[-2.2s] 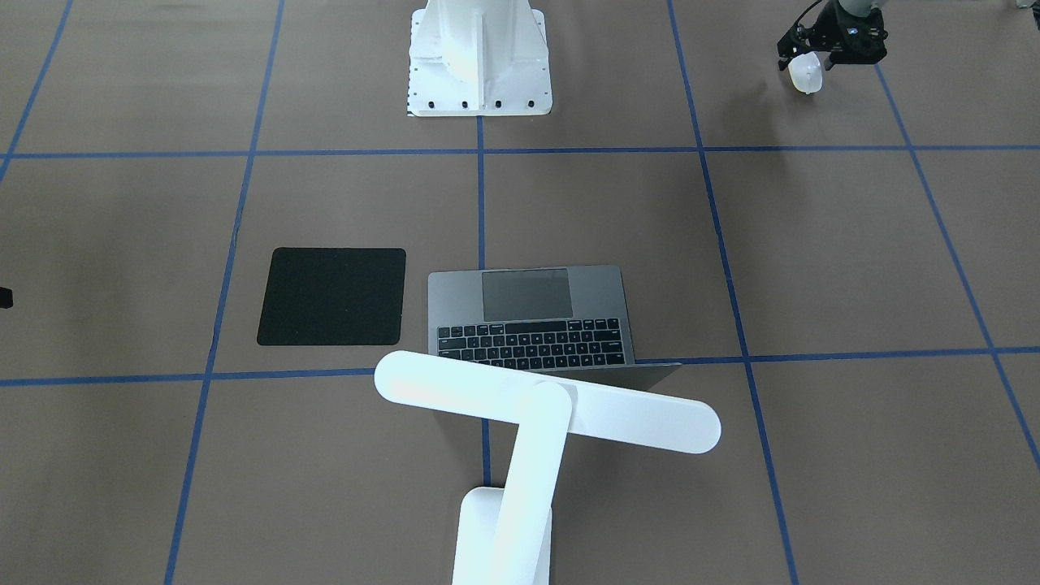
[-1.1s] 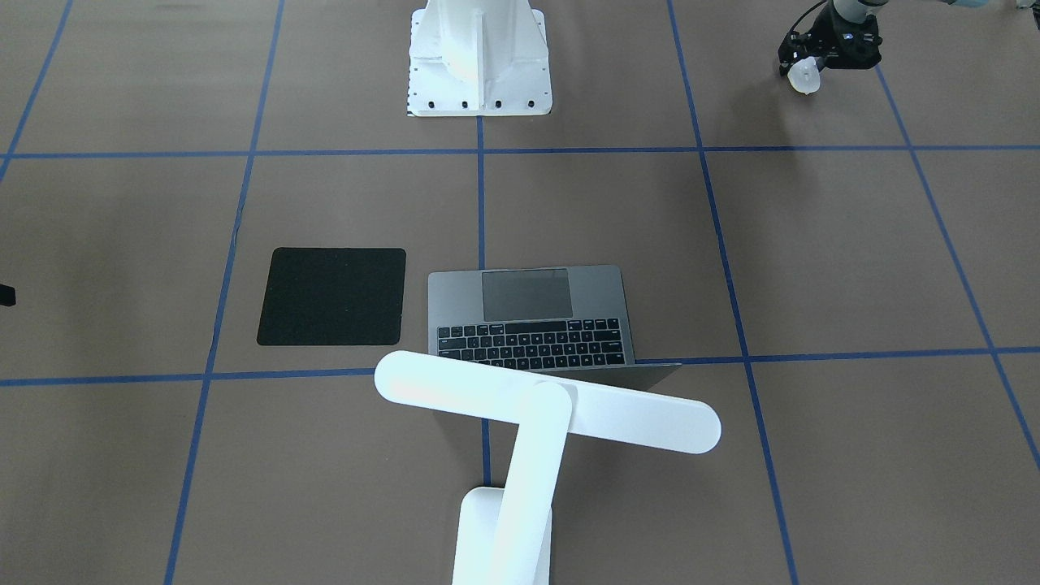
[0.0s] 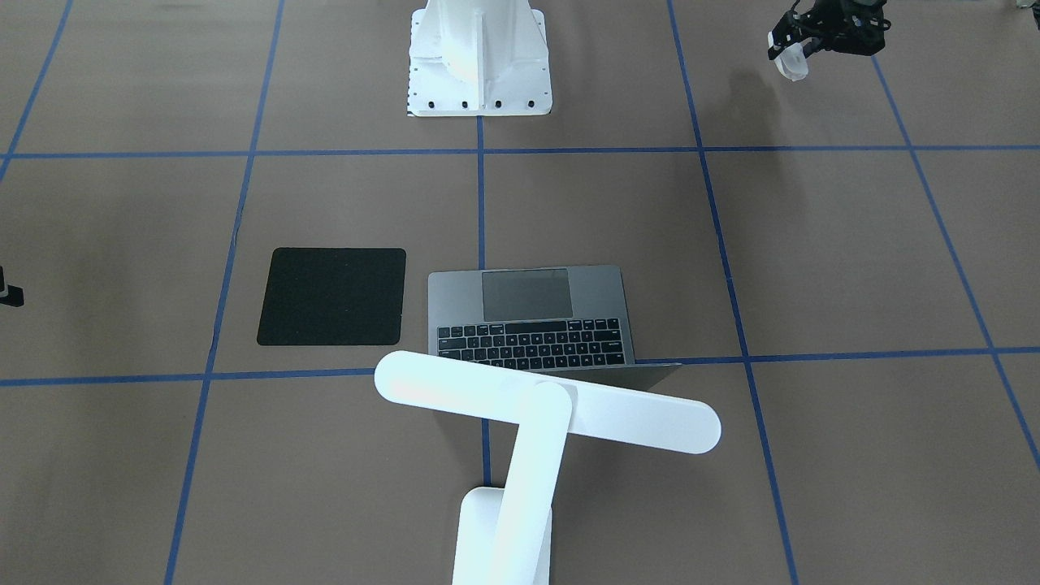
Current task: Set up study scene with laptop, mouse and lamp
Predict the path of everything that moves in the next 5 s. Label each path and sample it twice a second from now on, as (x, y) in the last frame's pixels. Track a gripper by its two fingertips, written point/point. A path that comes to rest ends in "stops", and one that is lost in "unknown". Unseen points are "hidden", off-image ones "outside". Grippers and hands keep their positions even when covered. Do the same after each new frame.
white computer mouse: (788, 57) (752, 64) (719, 77) (689, 101) (648, 126) (584, 154) (506, 188) (425, 234) (366, 275) (340, 297) (340, 290)
robot's left gripper: (795, 61)/(770, 58) (763, 61)/(739, 55) (722, 84)/(699, 77) (697, 105)/(672, 98) (659, 131)/(631, 125) (592, 157)/(561, 152) (520, 188)/(485, 184) (439, 238)/(402, 237) (378, 284)/(339, 285) (362, 302)/(323, 303) (359, 294)/(321, 297)
robot's right gripper: (12, 311)/outside (21, 312)/outside (24, 313)/outside (24, 314)/outside (27, 313)/outside (28, 314)/outside (29, 318)/outside (28, 325)/outside (26, 330)/outside stops

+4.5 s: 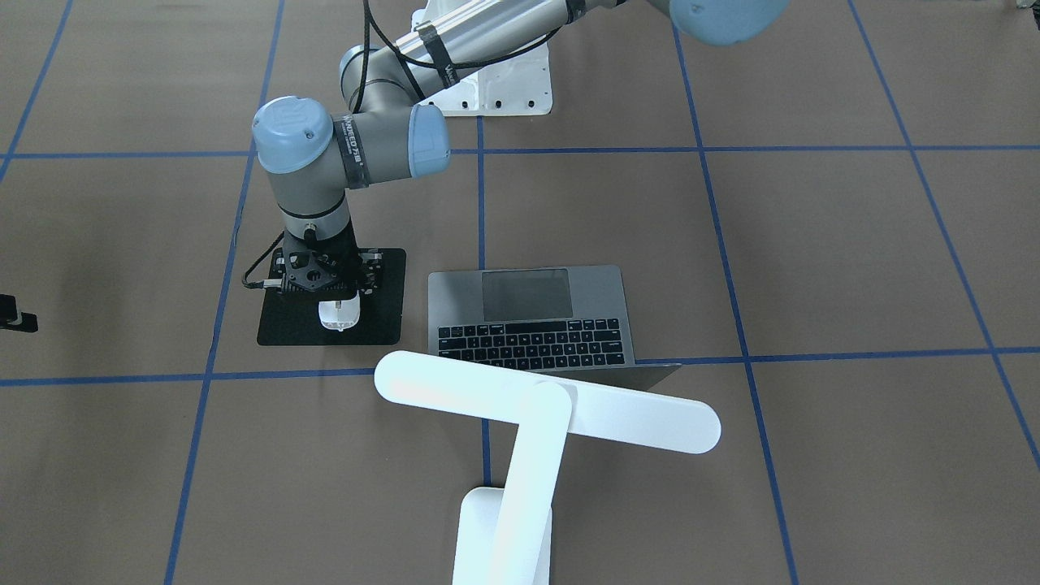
robot's left gripper: (362, 302)/(323, 303) (359, 295)/(321, 298) (360, 284)/(322, 287) (361, 282)/(324, 285) (364, 281)/(320, 284) (366, 275)/(312, 277) (486, 240)/(431, 237) (704, 219)/(650, 207) (952, 193)/(886, 179) outside/(1008, 173) outside/(1007, 176)
robot's right gripper: (24, 336)/outside (26, 336)/outside (27, 336)/outside (27, 336)/outside (27, 336)/outside (27, 336)/outside (24, 337)/outside outside outside outside outside

